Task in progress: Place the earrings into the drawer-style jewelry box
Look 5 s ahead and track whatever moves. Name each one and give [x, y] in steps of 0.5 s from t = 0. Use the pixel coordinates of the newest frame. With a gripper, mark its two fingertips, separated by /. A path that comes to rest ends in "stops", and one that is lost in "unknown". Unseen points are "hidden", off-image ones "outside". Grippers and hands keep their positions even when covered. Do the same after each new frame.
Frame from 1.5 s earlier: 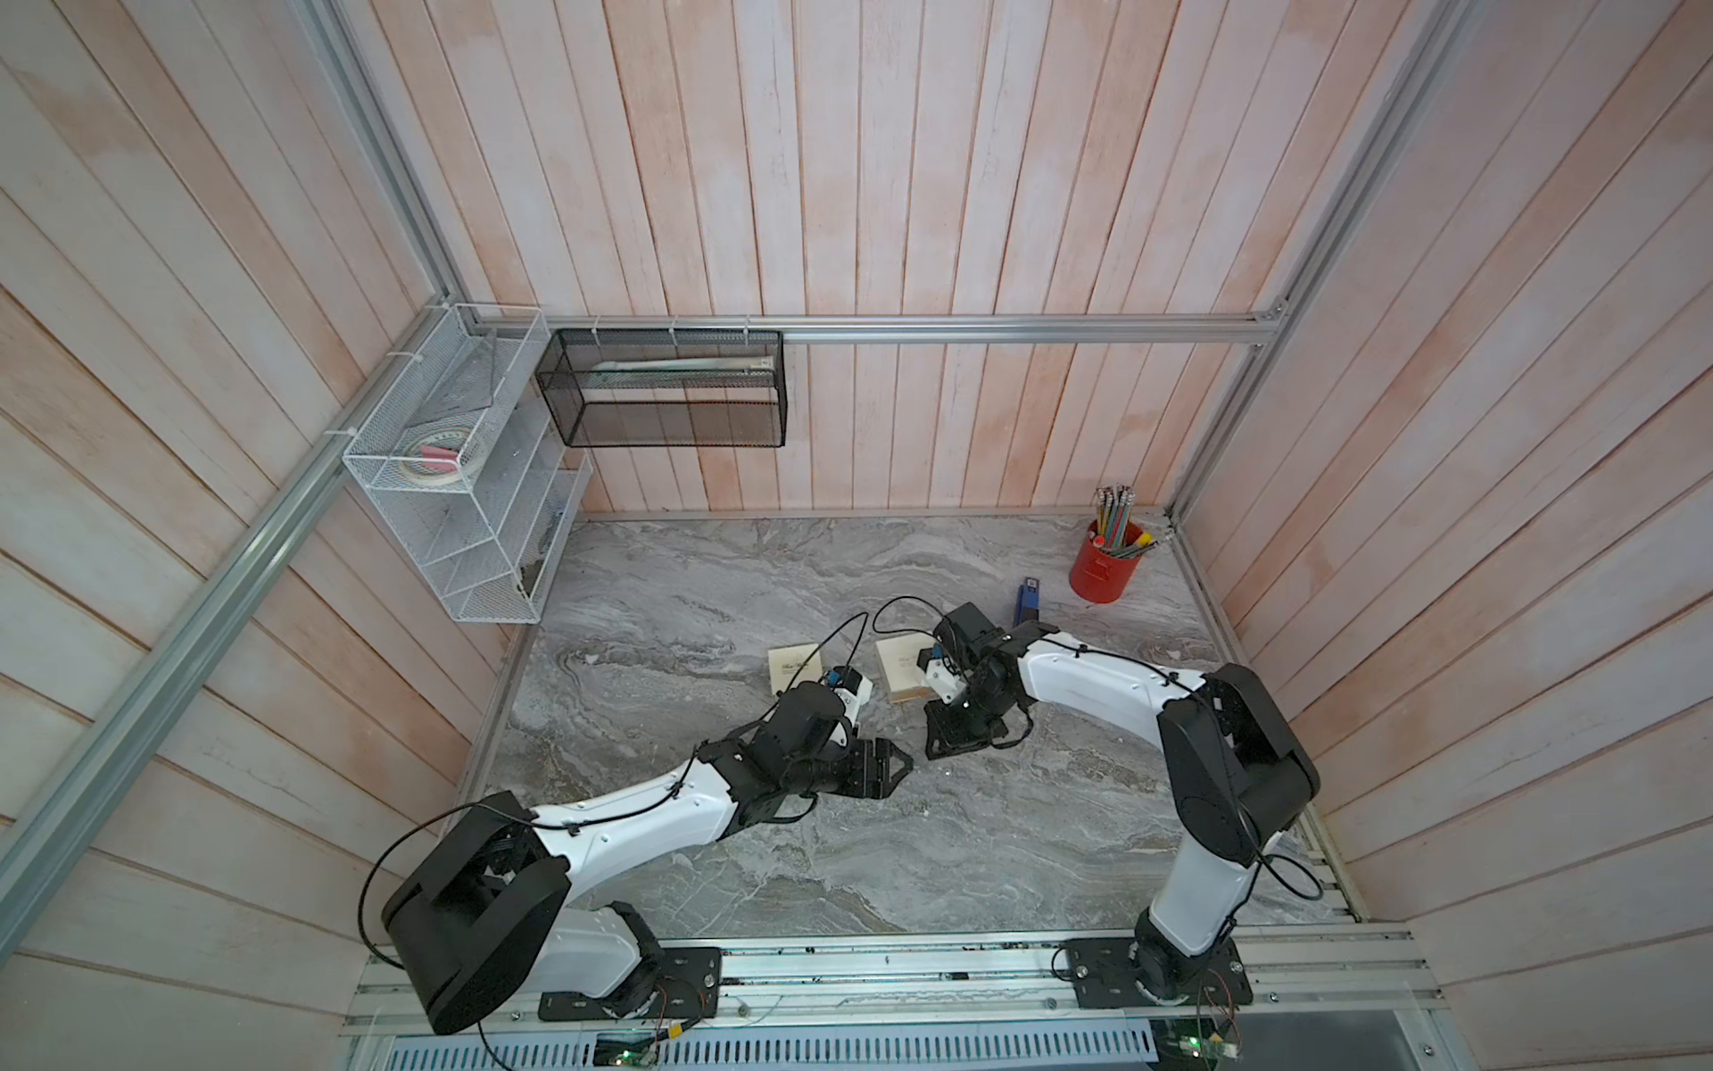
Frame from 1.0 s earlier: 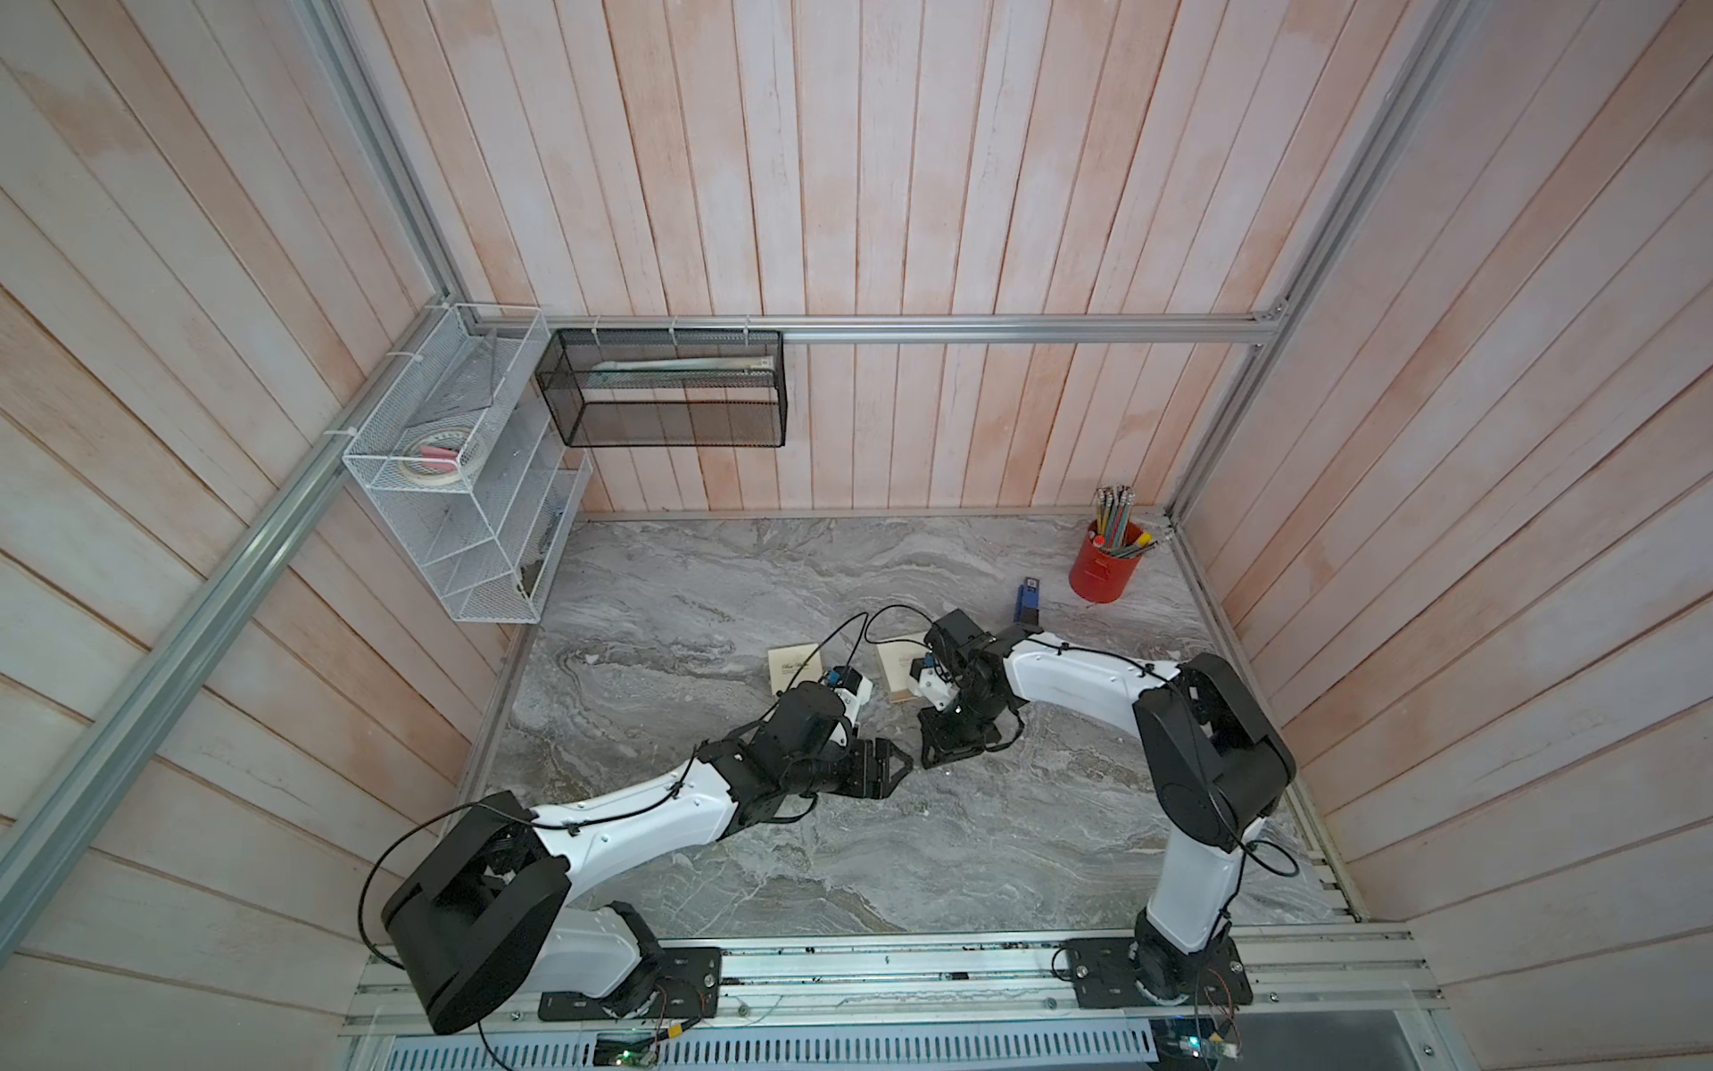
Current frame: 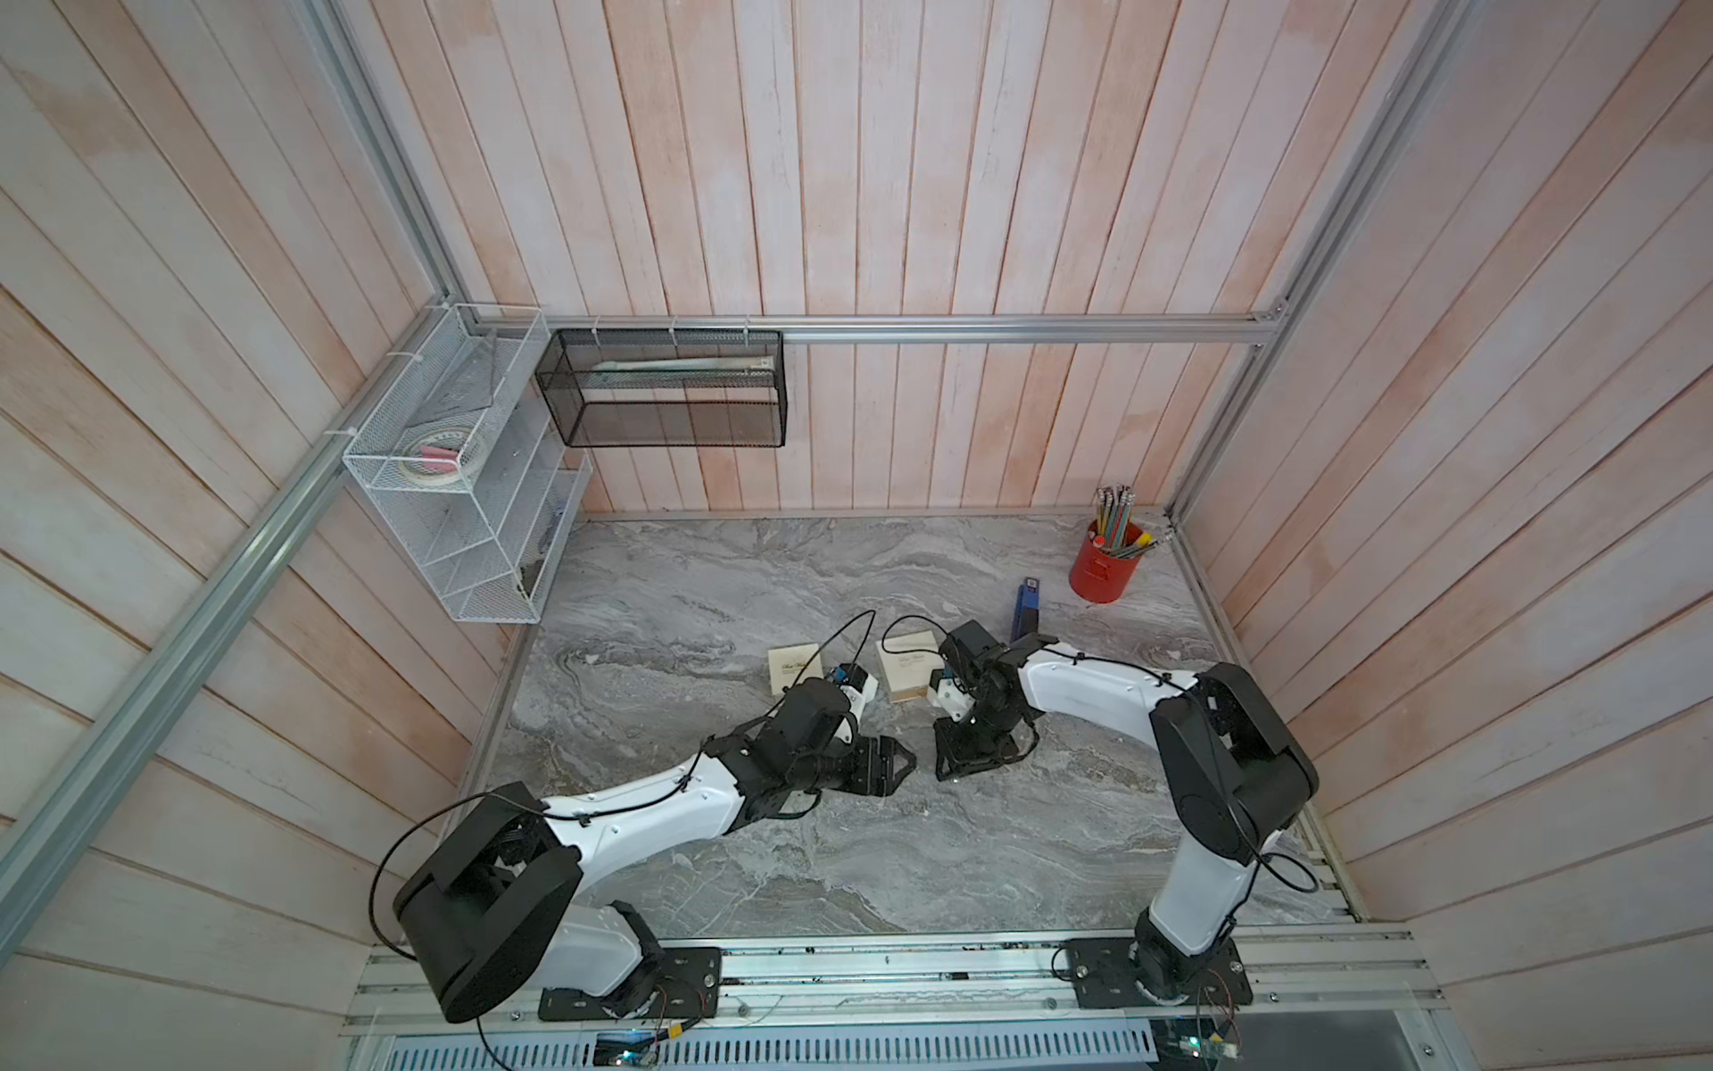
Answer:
robot's left gripper: [873, 758]/[914, 764] [875, 755]/[916, 761] [875, 755]/[916, 760] [875, 755]/[916, 760] [875, 755]/[916, 760] [875, 755]/[916, 760] [875, 755]/[916, 760] [875, 755]/[916, 760] [853, 739]/[893, 740] [809, 743]/[846, 735] [800, 740]/[834, 730]
robot's right gripper: [940, 777]/[957, 775] [946, 780]/[961, 777] [952, 782]/[965, 779] [955, 781]/[964, 779] [954, 781]/[965, 778] [955, 781]/[965, 778] [955, 779]/[966, 776] [957, 778]/[965, 776] [944, 759]/[950, 757] [864, 724]/[869, 721] [855, 720]/[860, 717]

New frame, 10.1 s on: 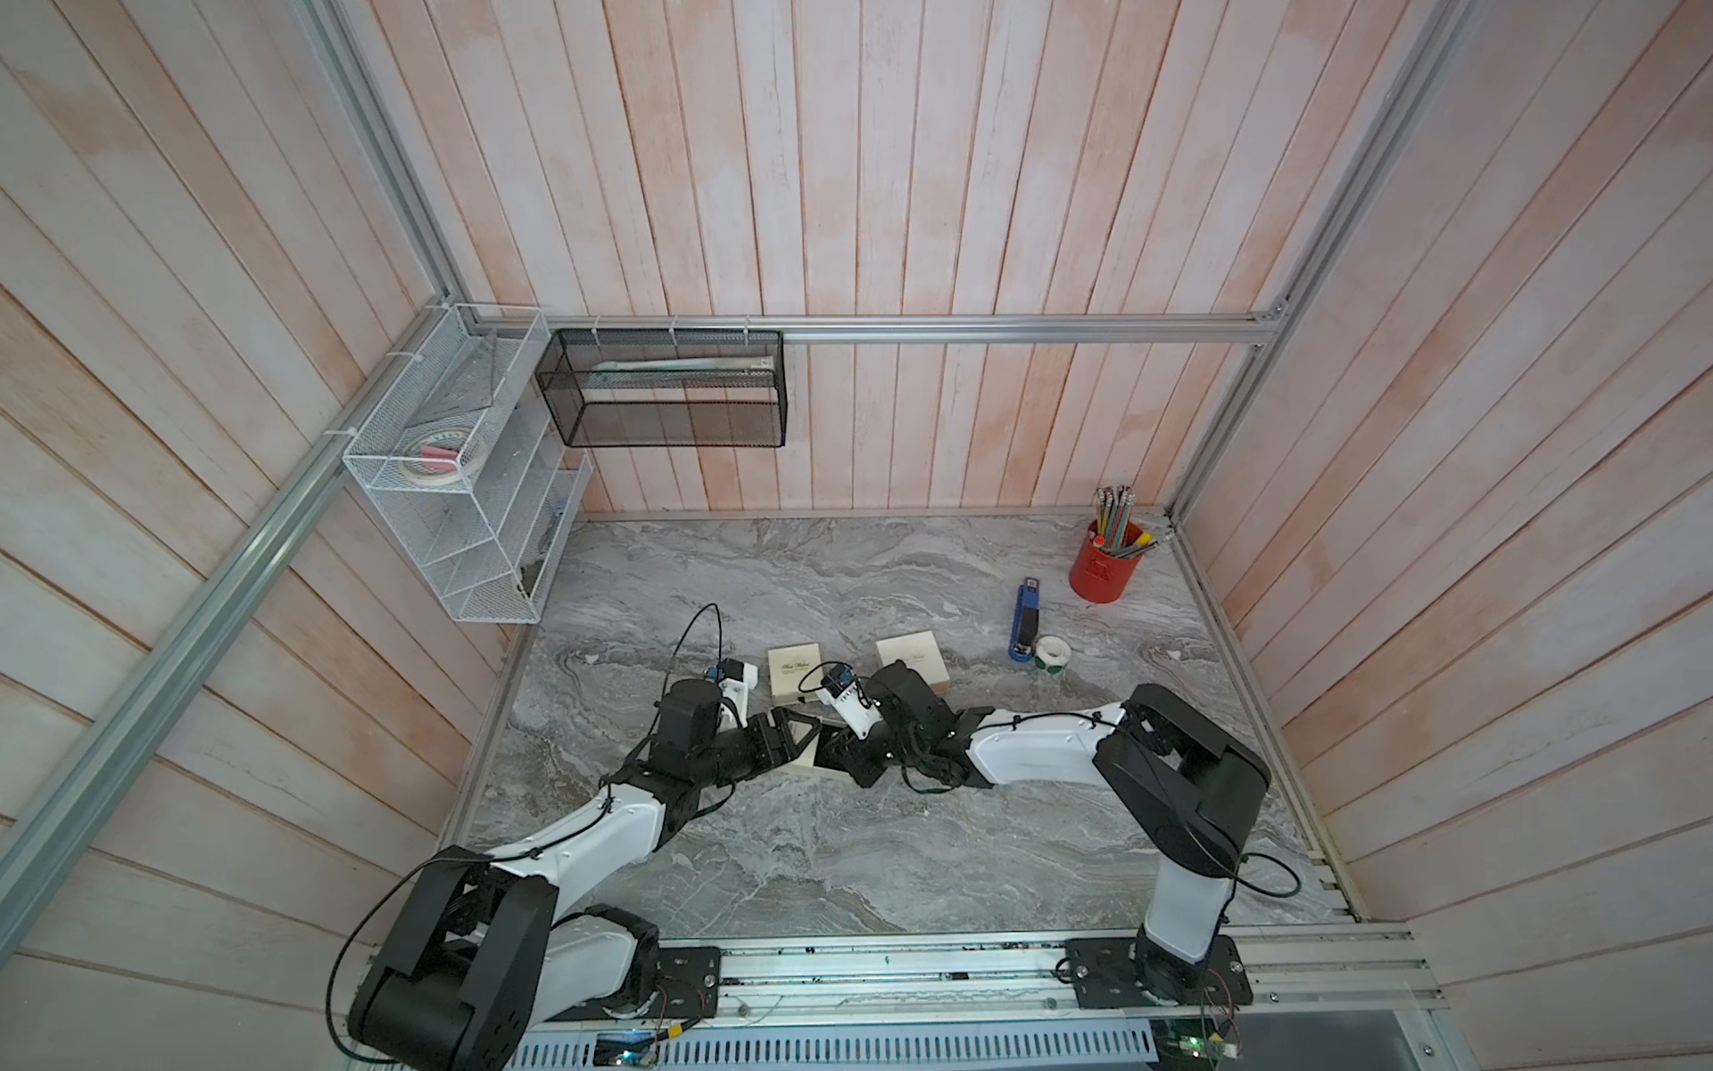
robot's left gripper: [789, 740]/[819, 725] [790, 739]/[821, 724] [791, 739]/[821, 724] [789, 729]/[819, 716] [788, 735]/[818, 721] [787, 740]/[818, 725] [788, 739]/[818, 724] [788, 738]/[819, 724] [789, 724]/[820, 711] [758, 713]/[796, 698] [768, 728]/[803, 713]
robot's right gripper: [827, 751]/[831, 747] [826, 749]/[830, 745] [823, 750]/[827, 746] [821, 748]/[826, 744] [820, 748]/[824, 743] [826, 758]/[830, 754] [827, 759]/[830, 754] [823, 759]/[833, 748] [825, 732]/[832, 726] [875, 728]/[875, 728] [868, 743]/[868, 743]

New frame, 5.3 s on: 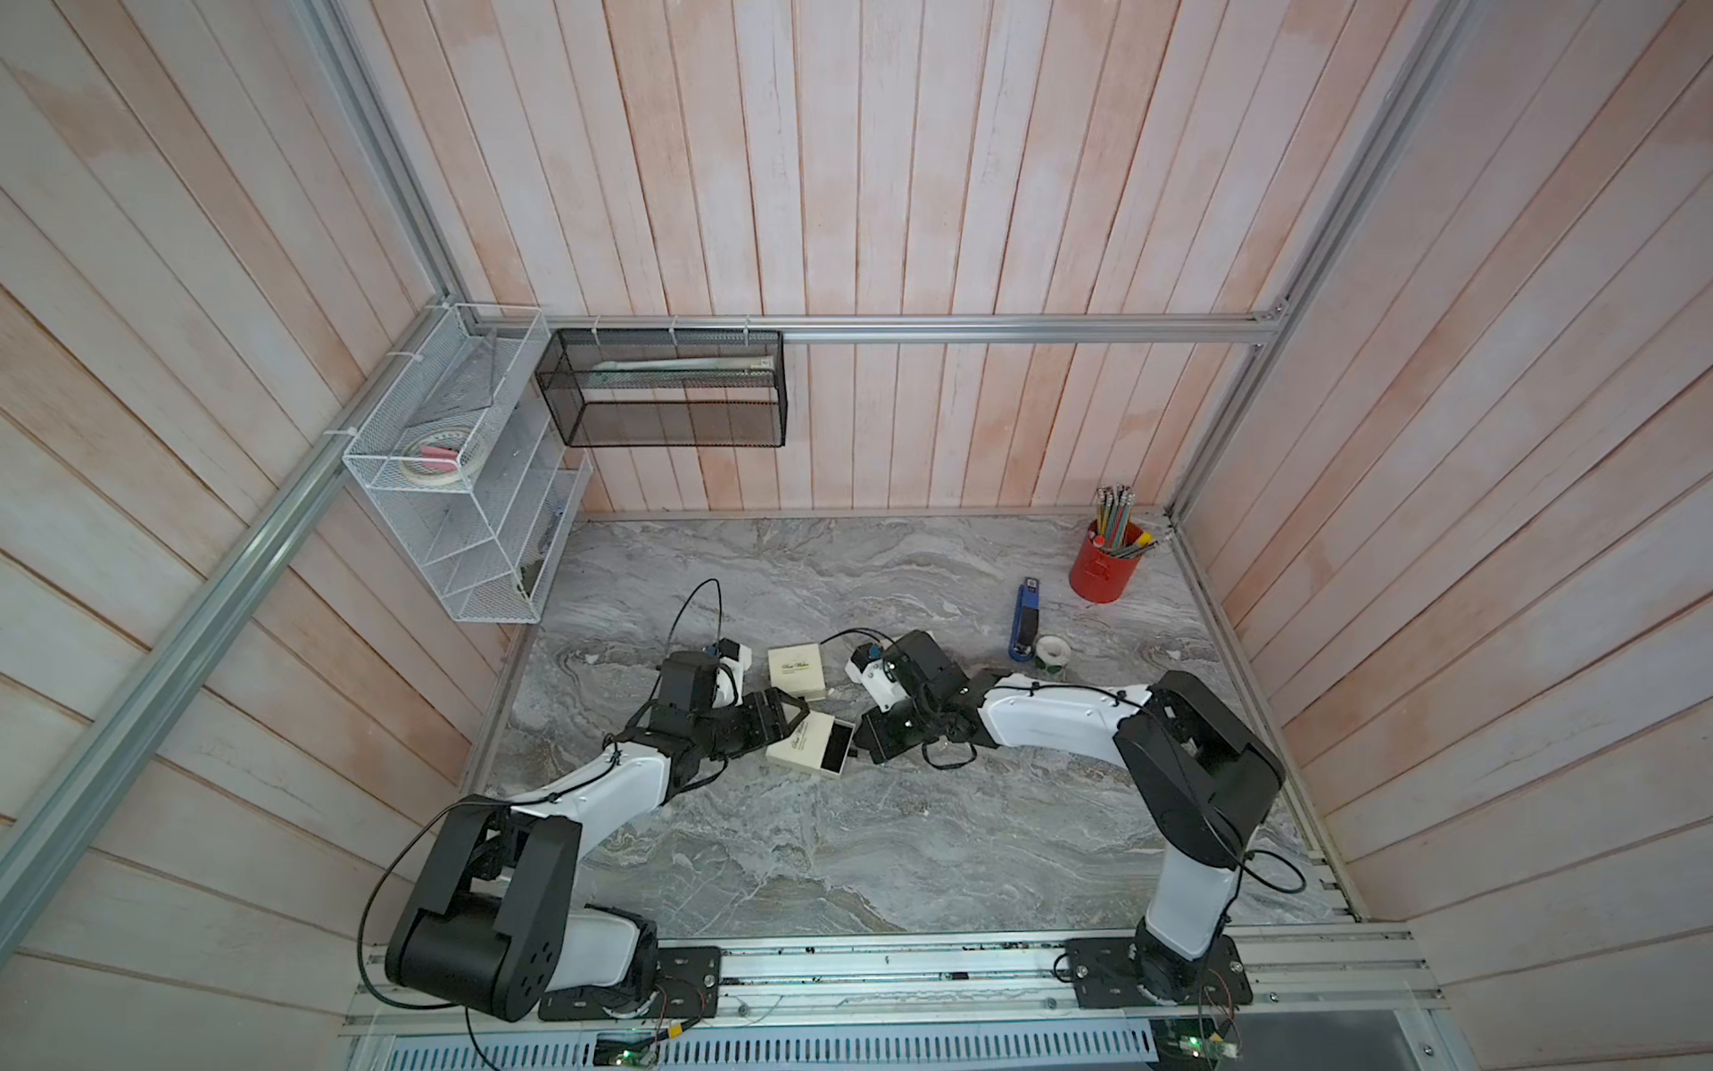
cream drawer-style jewelry box: [808, 744] [798, 750] [788, 746] [777, 742] [736, 715] [715, 700] stops
cream drawer-style jewelry box: [795, 675] [795, 675] [795, 675] [795, 675] [795, 675] [795, 675] [795, 675] [795, 675] [795, 675] [806, 699] [814, 710]
robot's left gripper: [775, 724]/[808, 710] [775, 727]/[807, 713] [766, 728]/[799, 712] [751, 730]/[779, 711] [702, 725]/[724, 696] [679, 691]/[703, 659] [677, 675]/[705, 645] [768, 600]/[801, 586] [786, 635]/[818, 623] [792, 672]/[817, 663] [795, 692]/[816, 685]
robot's right gripper: [855, 741]/[855, 741] [832, 741]/[832, 741] [837, 741]/[837, 741] [815, 749]/[816, 749] [753, 708]/[753, 708] [725, 670]/[726, 669] [797, 643]/[803, 640] [844, 675]/[853, 671] [848, 678]/[857, 674] [851, 702]/[864, 696] [843, 715]/[856, 706]

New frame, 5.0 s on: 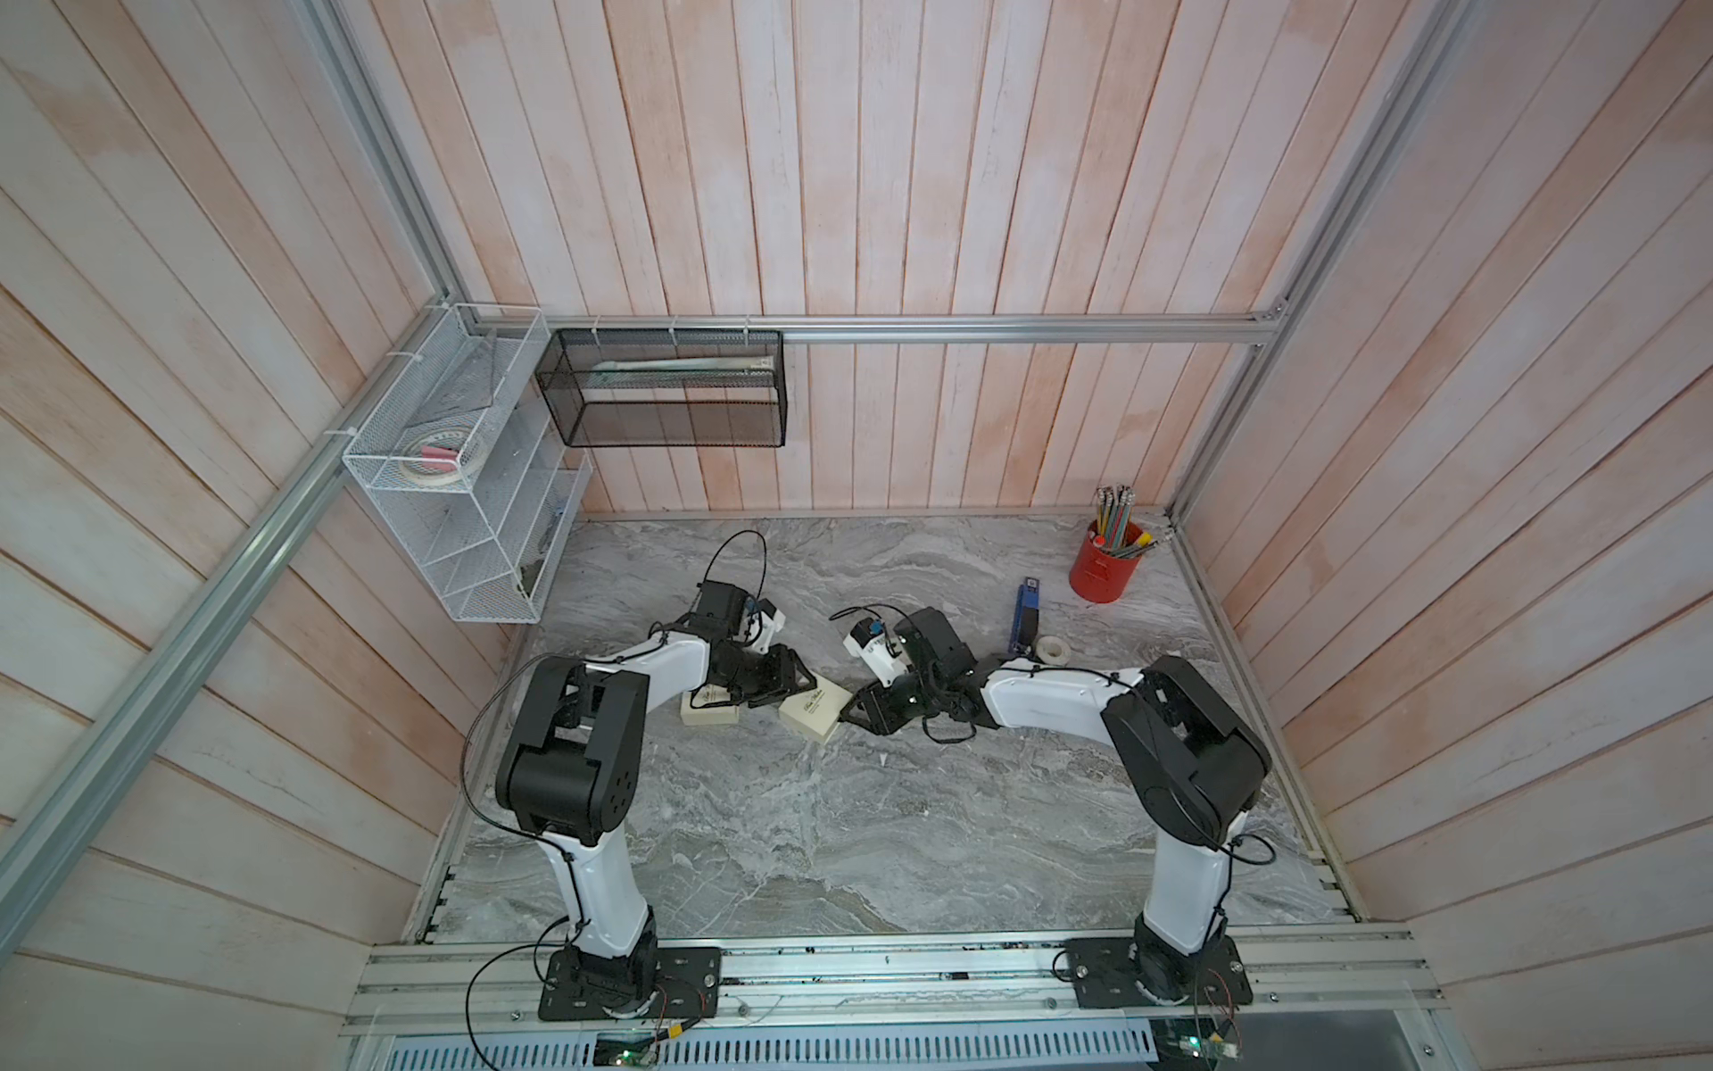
cream drawer-style jewelry box: [814, 710] [815, 710] [816, 710] [817, 720] [821, 743] [830, 748] stops
robot's left gripper: [795, 692]/[816, 685] [797, 692]/[815, 686] [797, 691]/[815, 685] [792, 701]/[811, 695] [794, 732]/[814, 726] [794, 733]/[814, 726] [794, 733]/[814, 727] [794, 733]/[814, 727] [776, 724]/[813, 713] [803, 694]/[862, 689] [862, 719]/[918, 721]
robot's right gripper: [843, 715]/[856, 706] [844, 726]/[854, 719] [836, 726]/[843, 721] [839, 729]/[839, 729] [851, 756]/[851, 756] [875, 775]/[875, 775] [882, 780]/[882, 780] [883, 782]/[883, 782] [897, 762]/[914, 750] [972, 694]/[996, 696] [954, 720]/[966, 720]

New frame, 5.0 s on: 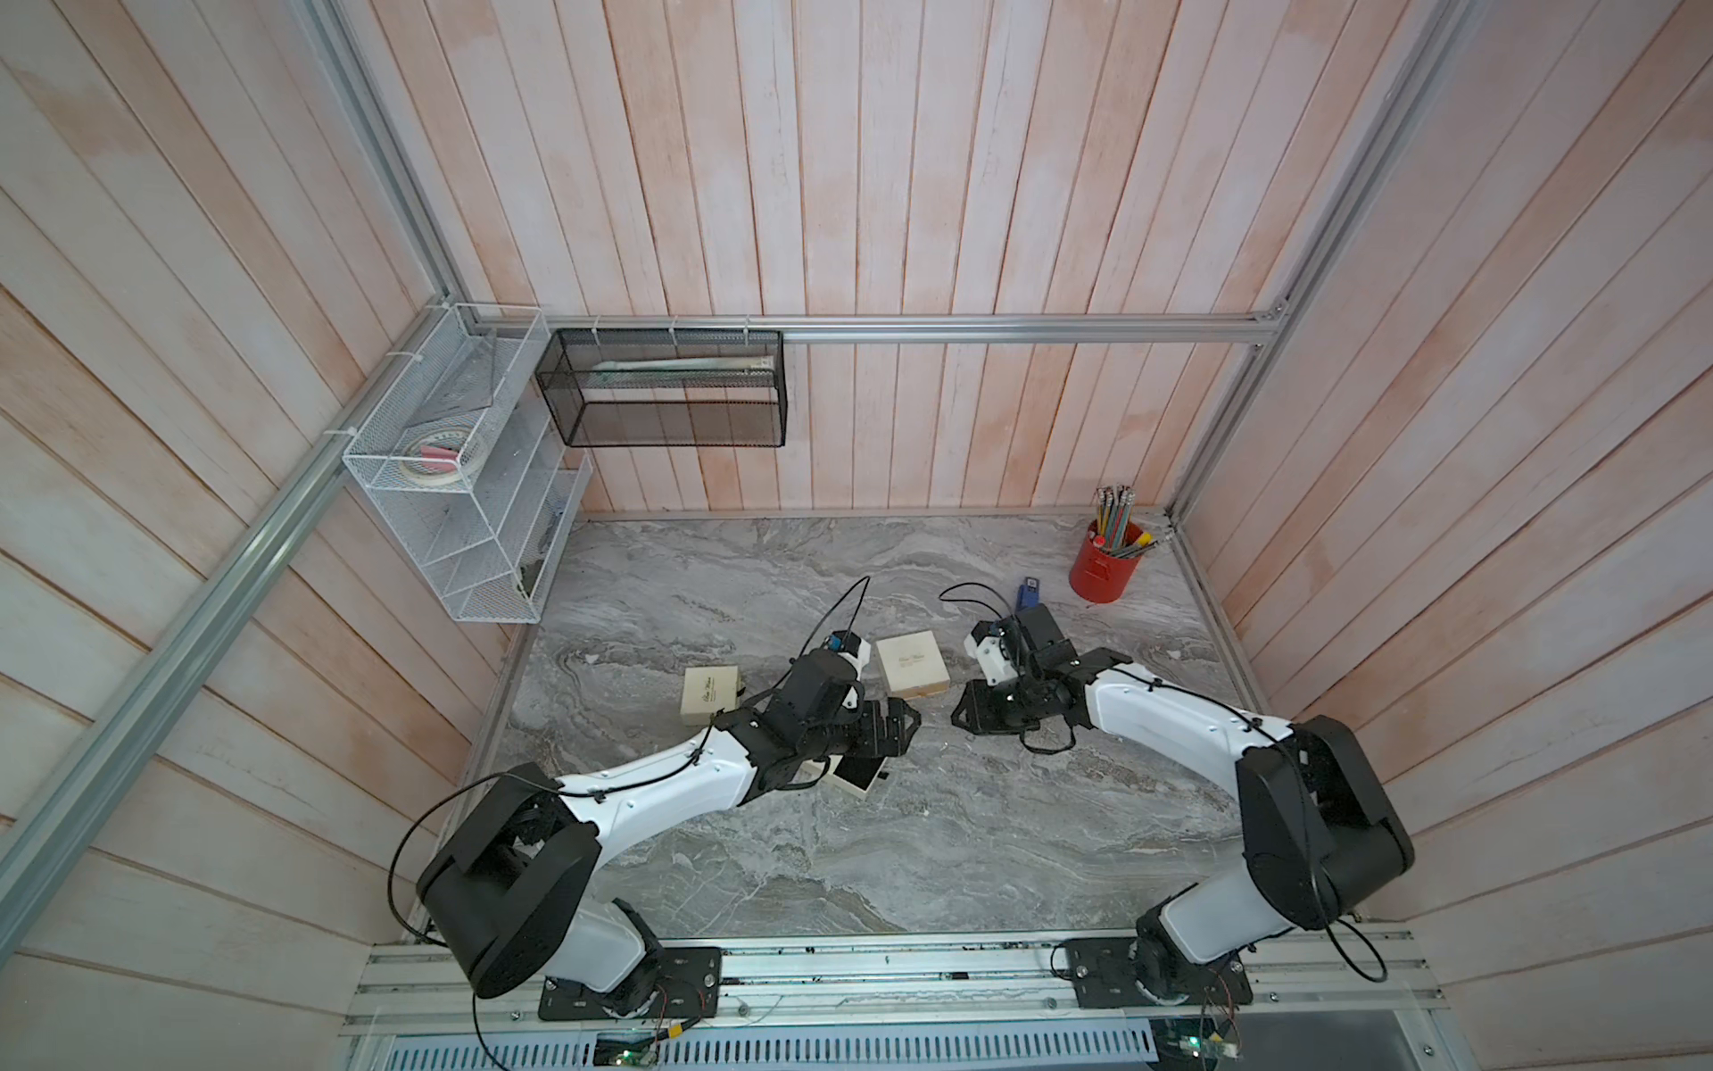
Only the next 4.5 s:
robot's left gripper: [862, 719]/[918, 721] [852, 742]/[905, 739] [848, 733]/[898, 727] [847, 733]/[896, 726] [846, 731]/[895, 725] [828, 727]/[878, 719] [809, 782]/[858, 768] [812, 771]/[857, 752] [800, 756]/[843, 735] [811, 728]/[852, 710]
robot's right gripper: [954, 720]/[966, 720] [944, 738]/[955, 735] [943, 742]/[951, 739] [945, 746]/[949, 745] [946, 745]/[946, 745] [940, 697]/[940, 697] [945, 654]/[945, 654] [939, 675]/[939, 675] [939, 687]/[939, 687] [911, 716]/[911, 716]

